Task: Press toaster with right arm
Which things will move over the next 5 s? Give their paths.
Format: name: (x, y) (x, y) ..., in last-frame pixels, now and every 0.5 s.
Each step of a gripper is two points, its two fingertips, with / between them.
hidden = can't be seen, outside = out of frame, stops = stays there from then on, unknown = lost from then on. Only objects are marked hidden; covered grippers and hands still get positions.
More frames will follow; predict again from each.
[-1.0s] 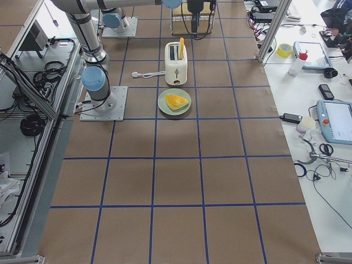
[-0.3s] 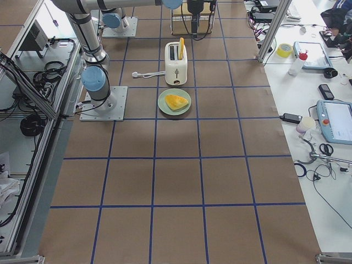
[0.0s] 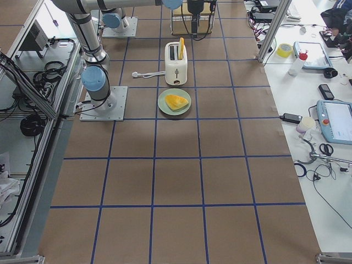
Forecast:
robot's right gripper: (197, 27)/(195, 38) (197, 26)/(195, 37) (197, 27)/(195, 37) (195, 36)/(195, 42) (190, 50)/(190, 50) (182, 59)/(182, 59) (180, 63)/(180, 64) (179, 65)/(179, 66) (178, 67)/(178, 67) (178, 69)/(178, 69) (178, 70)/(178, 71)

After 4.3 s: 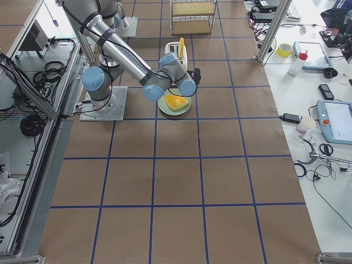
robot's right gripper: (178, 68)/(178, 68) (178, 70)/(178, 70) (177, 72)/(177, 72) (177, 75)/(177, 75) (175, 78)/(175, 78) (177, 77)/(177, 77) (182, 70)/(182, 70) (183, 52)/(183, 53) (183, 39)/(183, 40) (190, 39)/(190, 42) (200, 34)/(198, 44)

